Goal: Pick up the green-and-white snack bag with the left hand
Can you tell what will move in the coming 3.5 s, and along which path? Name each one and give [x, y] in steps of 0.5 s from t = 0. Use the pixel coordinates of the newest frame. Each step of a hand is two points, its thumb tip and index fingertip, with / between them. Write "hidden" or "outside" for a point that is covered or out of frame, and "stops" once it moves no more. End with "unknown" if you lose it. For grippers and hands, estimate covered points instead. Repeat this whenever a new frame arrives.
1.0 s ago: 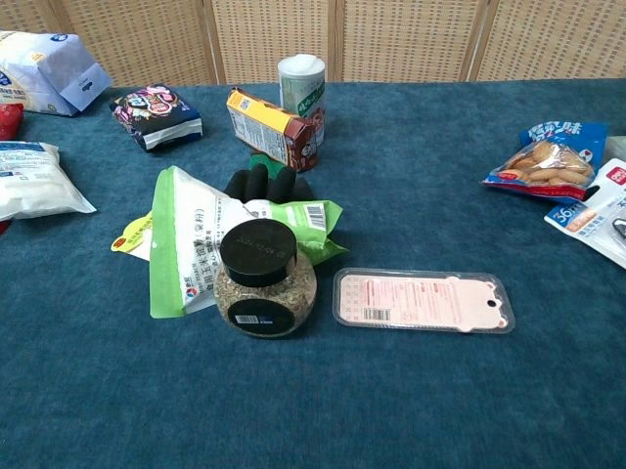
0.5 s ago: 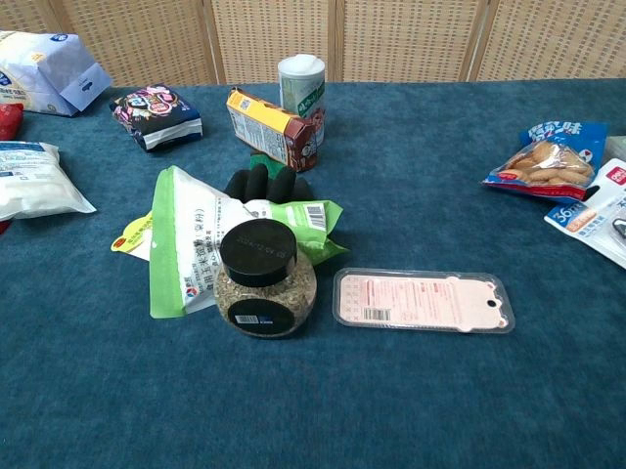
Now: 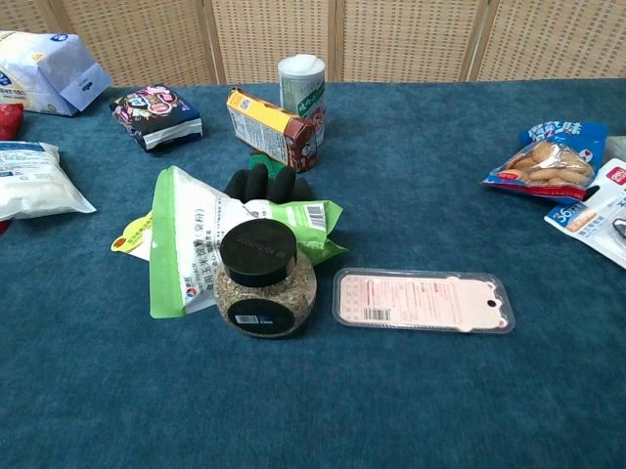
green-and-white snack bag: [235, 241] [235, 241] [235, 241] [235, 241] [236, 244] [221, 232] [147, 151] [12, 12]
left robot hand: outside outside [0, 266]/[51, 145] [83, 271]/[132, 158] [152, 263]/[194, 184] [169, 218]/[180, 193] [125, 166]/[128, 135] outside

